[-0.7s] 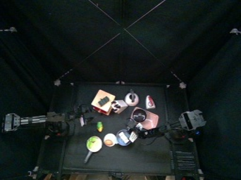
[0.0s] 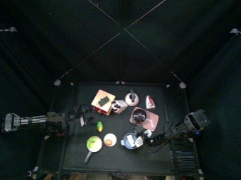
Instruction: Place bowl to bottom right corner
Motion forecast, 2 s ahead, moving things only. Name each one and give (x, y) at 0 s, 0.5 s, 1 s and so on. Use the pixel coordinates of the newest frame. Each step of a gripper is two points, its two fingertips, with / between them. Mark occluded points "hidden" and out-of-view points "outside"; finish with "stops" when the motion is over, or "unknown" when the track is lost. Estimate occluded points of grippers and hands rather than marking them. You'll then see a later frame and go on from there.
blue bowl with handles: (130, 141) (136, 143) (139, 144) stops
right gripper: (136, 137)/(137, 136) (142, 140)/(143, 139) (146, 141)/(147, 140) stops

